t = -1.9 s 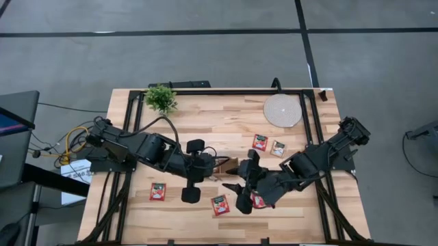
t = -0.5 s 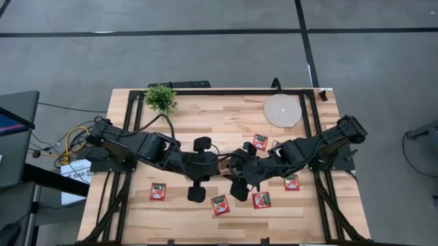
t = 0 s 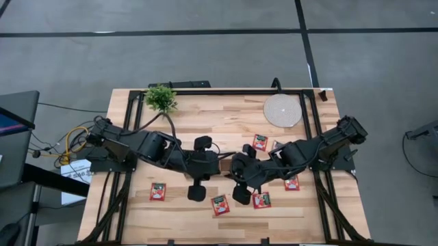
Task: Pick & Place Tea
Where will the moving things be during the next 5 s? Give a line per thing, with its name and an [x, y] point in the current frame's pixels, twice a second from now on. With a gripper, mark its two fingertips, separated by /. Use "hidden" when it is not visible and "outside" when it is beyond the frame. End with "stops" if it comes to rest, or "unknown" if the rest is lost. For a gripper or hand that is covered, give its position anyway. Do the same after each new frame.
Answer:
beige tea packet: [223, 174] [222, 174] [216, 169] hidden hidden hidden hidden hidden hidden hidden hidden
robot's left gripper: [220, 172]/[220, 172] [220, 169]/[220, 169] [212, 167]/[212, 167] [205, 172]/[205, 172] [201, 165]/[201, 165] [208, 164]/[208, 164] [211, 165]/[211, 165] [211, 166]/[211, 166] [210, 166]/[210, 166] [208, 167]/[208, 167] [208, 163]/[208, 163]
robot's right gripper: [226, 176]/[226, 175] [228, 182]/[229, 179] [237, 186]/[239, 181] [256, 186]/[257, 182] [267, 184]/[268, 179] [265, 178]/[267, 174] [264, 177]/[266, 173] [264, 178]/[265, 174] [264, 181]/[266, 177] stops

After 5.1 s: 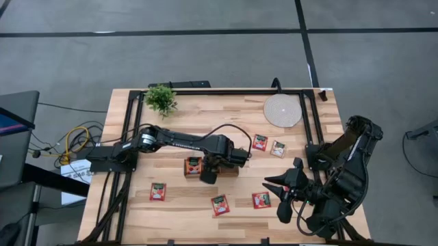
robot's left gripper: [209, 163]/[209, 163] [211, 162]/[210, 165] [211, 160]/[210, 165] [215, 153]/[215, 158] [212, 159]/[212, 163] [214, 162]/[214, 167] [205, 154]/[206, 159] [186, 139]/[188, 144] [167, 137]/[170, 141] [158, 132]/[160, 136] [159, 132]/[161, 136]
robot's right gripper: [263, 183]/[265, 179] [263, 183]/[265, 179] [263, 183]/[265, 179] [264, 187]/[266, 183] [265, 189]/[266, 184] [265, 189]/[266, 184] [266, 188]/[267, 183] [274, 170]/[276, 167] [277, 150]/[279, 147] [280, 141]/[283, 138] [282, 143]/[288, 139]

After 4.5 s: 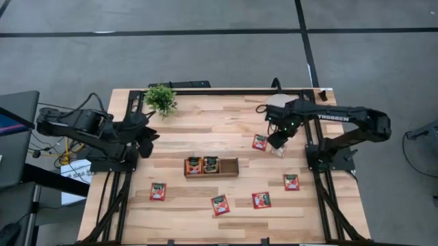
beige tea packet: [278, 149] [278, 149] [278, 149] [278, 148] [278, 146] [279, 146] [279, 146] [280, 147] [284, 147] [280, 146] [262, 148]
robot's left gripper: [158, 132]/[160, 136] [159, 132]/[161, 136] [162, 131]/[164, 135] [165, 133]/[167, 136] [169, 135]/[171, 139] [173, 141]/[175, 145] [174, 142]/[176, 146] [174, 142]/[176, 146] [174, 142]/[176, 146] [176, 146]/[178, 150] [189, 145]/[190, 150]
robot's right gripper: [280, 141]/[283, 138] [282, 143]/[288, 139] [282, 146]/[287, 143] [281, 147]/[285, 144] [284, 145]/[284, 145] [285, 147]/[285, 147] [282, 144]/[286, 141] [286, 150]/[289, 146] [287, 150]/[287, 149] [291, 146]/[292, 146] [276, 142]/[276, 142]

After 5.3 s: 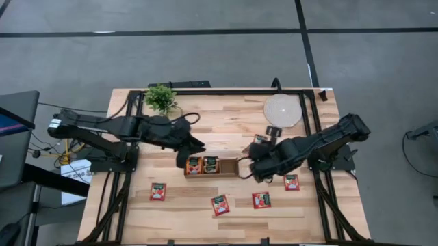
beige tea packet: [249, 150] [235, 153] [222, 155] [218, 152] hidden hidden [218, 154] [215, 159] [212, 165] stops
robot's left gripper: [205, 145]/[206, 149] [218, 152]/[218, 155] [220, 148]/[220, 151] [221, 145]/[222, 149] [222, 145]/[222, 148] [228, 147]/[228, 147] [224, 147]/[224, 148] [217, 163]/[217, 163] [215, 168]/[215, 168] [213, 160]/[213, 160] [215, 159]/[215, 159]
robot's right gripper: [259, 146]/[259, 146] [234, 152]/[234, 152] [229, 152]/[229, 152] [227, 149]/[227, 149] [224, 148]/[224, 148] [227, 148]/[227, 148] [240, 151]/[241, 148] [252, 161]/[253, 157] [250, 166]/[251, 163] [249, 168]/[250, 165] [246, 167]/[247, 163]

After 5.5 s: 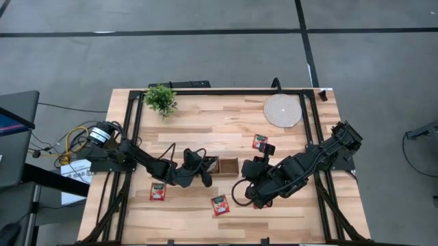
robot's left gripper: [215, 159]/[215, 159] [216, 159]/[216, 159] [217, 159]/[217, 159] [216, 159]/[218, 162] [216, 149]/[219, 155] [194, 139]/[197, 144] [177, 140]/[180, 145] [173, 140]/[176, 145] [172, 142]/[175, 147] stops
robot's right gripper: [246, 167]/[247, 163] [246, 167]/[247, 163] [245, 169]/[246, 165] [246, 170]/[247, 166] [246, 169]/[247, 166] [257, 158]/[259, 154] [261, 141]/[263, 138] [259, 140]/[262, 135] [260, 134]/[264, 128] [261, 138]/[265, 132] [258, 136]/[262, 131]

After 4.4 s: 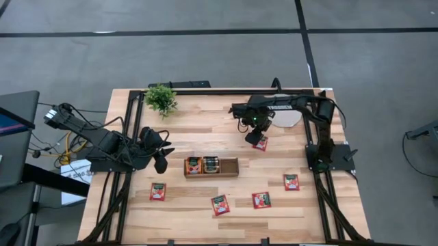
red tea packet: [260, 142] [260, 143] [260, 143] [261, 143] [263, 145] [263, 143] [264, 141] [257, 141] [237, 155] [231, 162] [230, 166]
robot's left gripper: [172, 144]/[175, 149] [172, 144]/[175, 149] [172, 144]/[175, 149] [172, 144]/[175, 149] [172, 144]/[175, 149] [172, 144]/[175, 149] [172, 144]/[175, 149] [171, 152]/[173, 157] [166, 151]/[169, 156] stops
robot's right gripper: [261, 138]/[264, 132] [258, 137]/[262, 132] [259, 135]/[263, 130] [265, 140]/[269, 135] [265, 140]/[267, 138] [266, 140]/[266, 140] [267, 137]/[267, 137] [258, 136]/[258, 136] [244, 148]/[244, 148] [238, 156]/[238, 156] [236, 159]/[236, 159]

